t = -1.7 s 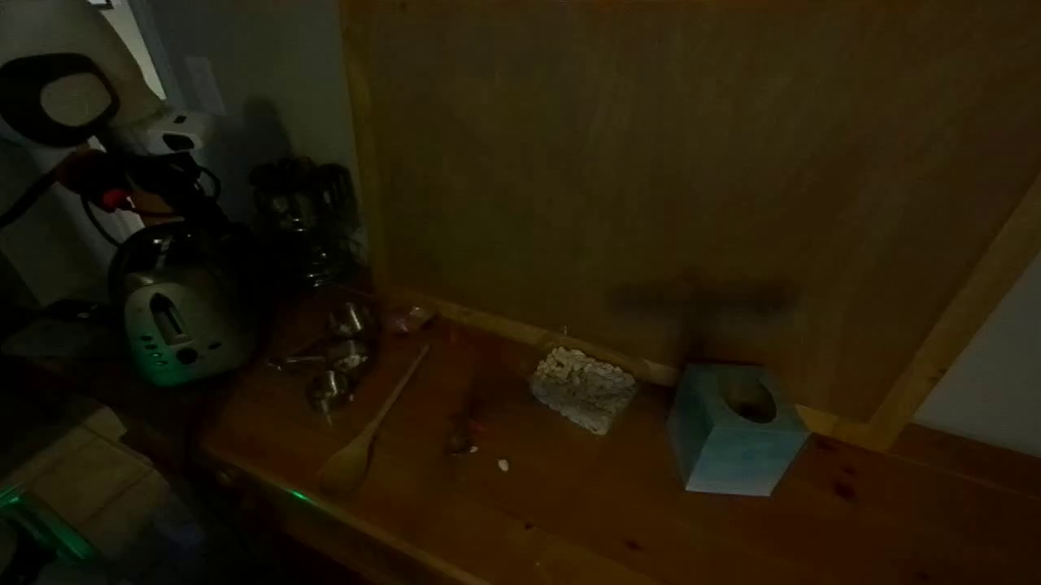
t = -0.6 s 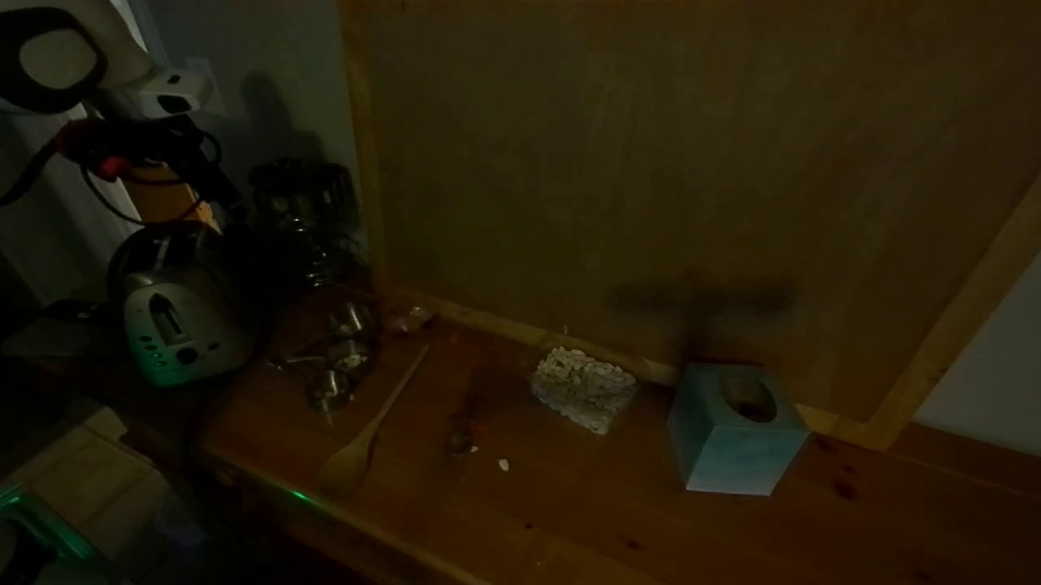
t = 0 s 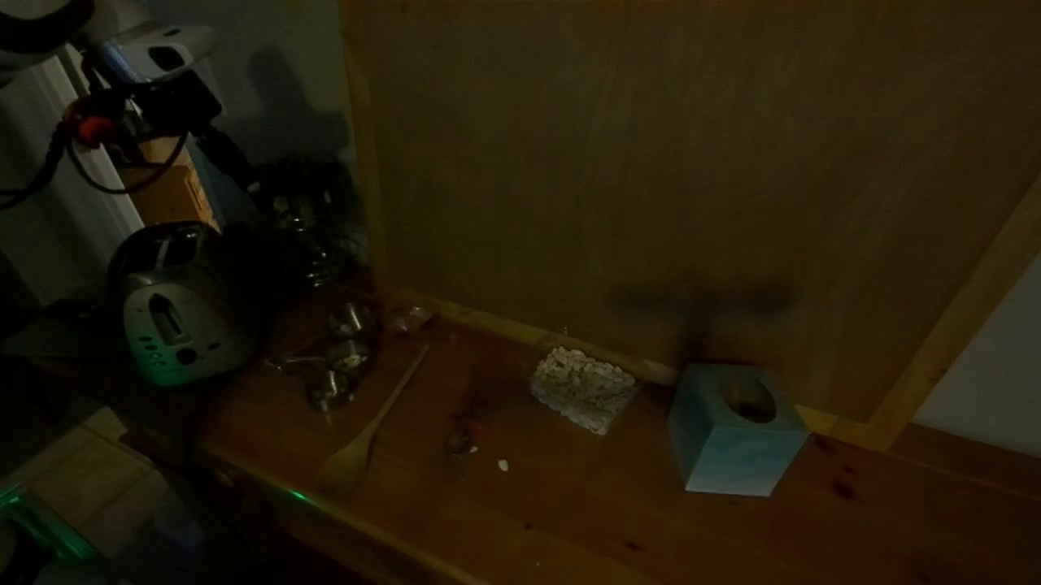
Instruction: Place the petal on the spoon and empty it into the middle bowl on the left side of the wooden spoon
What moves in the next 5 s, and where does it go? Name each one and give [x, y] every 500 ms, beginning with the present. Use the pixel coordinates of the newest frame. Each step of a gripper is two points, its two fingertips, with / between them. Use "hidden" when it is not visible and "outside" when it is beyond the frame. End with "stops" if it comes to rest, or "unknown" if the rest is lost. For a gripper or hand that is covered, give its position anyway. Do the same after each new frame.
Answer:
gripper: [271, 202]/[257, 189] [297, 212]/[291, 196] [375, 267]/[387, 241] [402, 348]/[425, 310] [402, 344]/[424, 306] [422, 399]/[445, 353] [434, 445]/[455, 393] [455, 439]/[472, 389] [484, 432]/[494, 398] [489, 443]/[496, 417] [495, 432]/[497, 425]

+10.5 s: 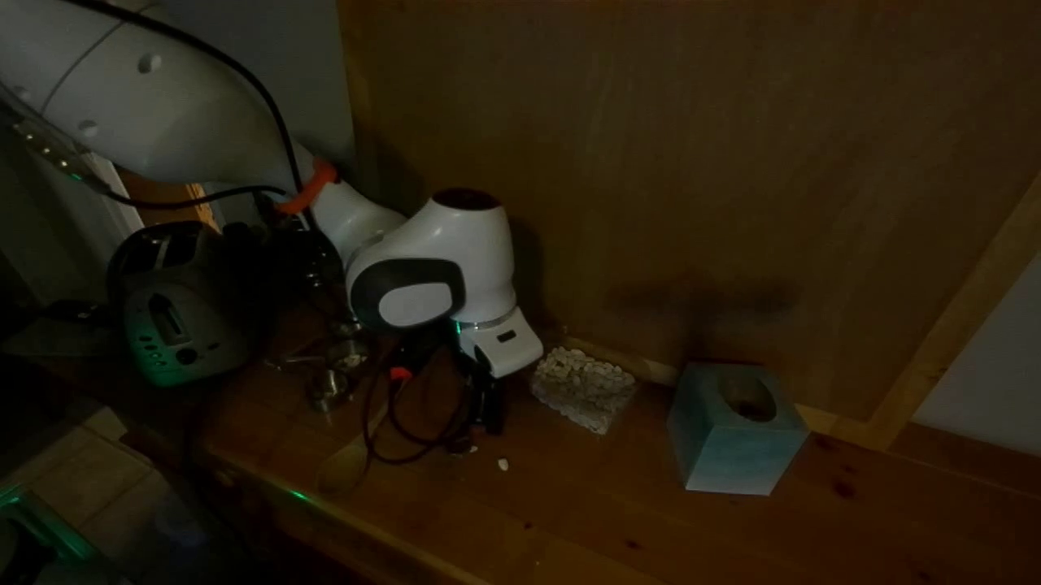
gripper: [495, 432]/[496, 428] [498, 428]/[499, 425] [496, 432]/[497, 429] [487, 440]/[488, 437] [478, 439]/[479, 436] [475, 441]/[478, 431] [474, 444]/[479, 428] [473, 422]/[477, 387] [465, 409]/[462, 366] [452, 401]/[430, 364] [457, 397]/[415, 373]

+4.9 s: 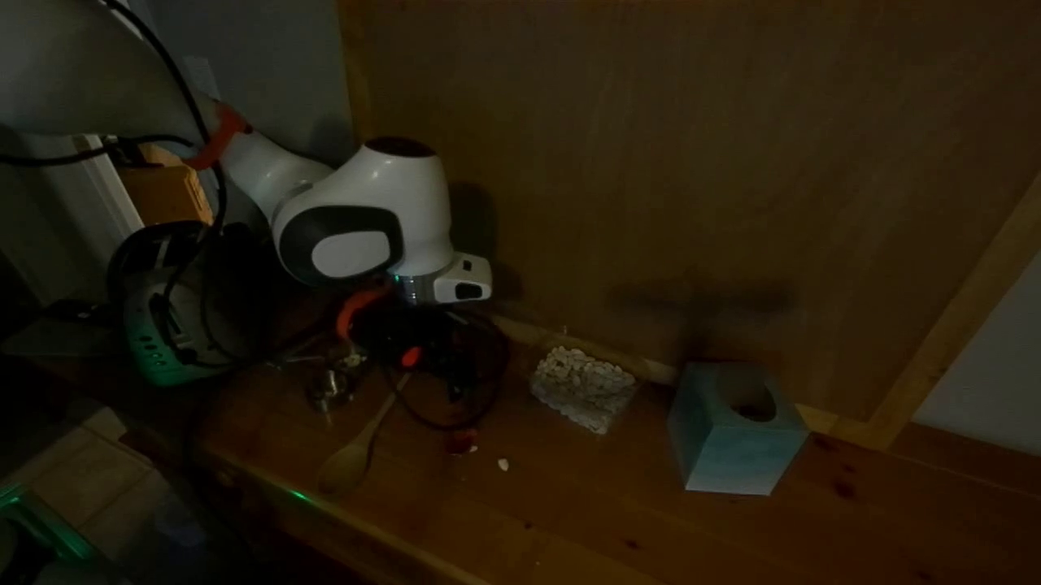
gripper: [456, 398]/[416, 371] [461, 395]/[413, 377] [462, 400]/[411, 386] [478, 406]/[424, 396] [476, 410]/[441, 405] [479, 409]/[446, 404] [484, 411]/[453, 407] [485, 414]/[464, 411] [481, 413]/[472, 411] [481, 413]/[476, 412] [476, 399]/[471, 398]

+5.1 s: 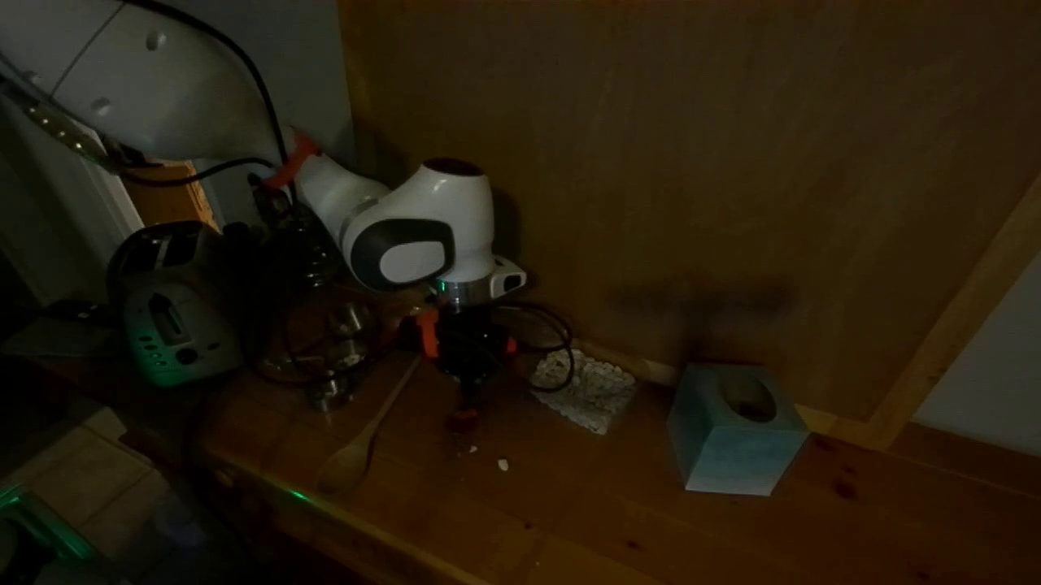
red petal: [465, 416] [436, 392] [390, 376] [354, 359] [338, 352] [338, 348] [338, 342] [342, 343] [346, 347] stops
metal measuring spoon: [467, 405] [438, 380] [391, 363] [356, 348] [342, 339] [342, 335] [342, 331] [344, 332] [347, 334] stops
gripper: [472, 392]/[468, 391] [441, 369]/[437, 369] [393, 353]/[388, 353] [357, 334]/[352, 335] [338, 328]/[333, 328] [331, 318]/[326, 318] [332, 311]/[327, 311] stops

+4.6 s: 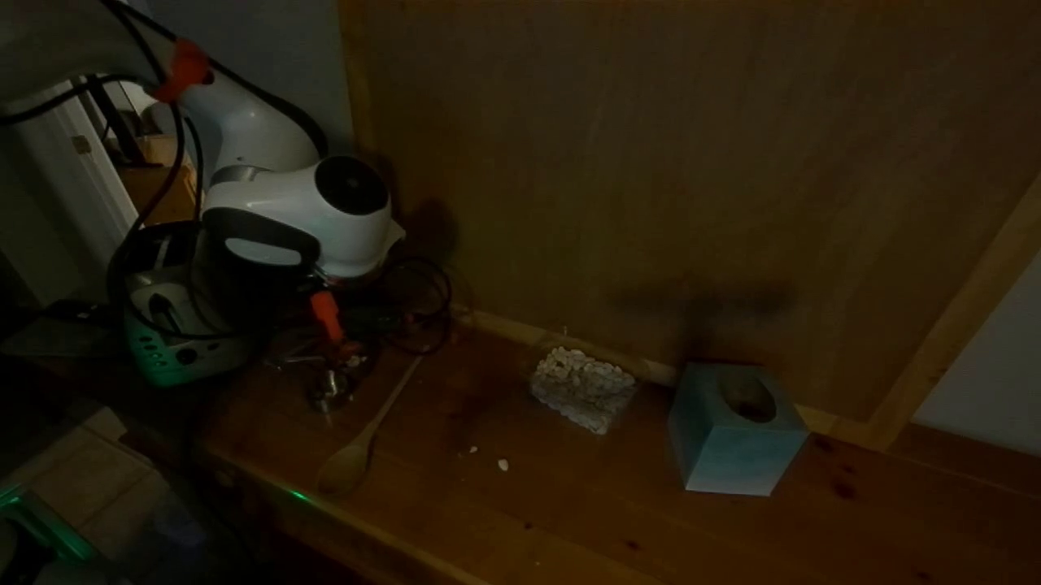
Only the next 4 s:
metal measuring spoon: [351, 335] [356, 332] [384, 344] [413, 357] [436, 373] [443, 397] [450, 420] [451, 433] [451, 434]
gripper: [343, 312]/[339, 312] [336, 308]/[332, 308] [339, 306]/[335, 306] [388, 317]/[383, 317] [451, 361]/[447, 362] [468, 397]/[464, 397] [461, 408]/[457, 407] [460, 418]/[453, 417] [474, 409]/[439, 407]

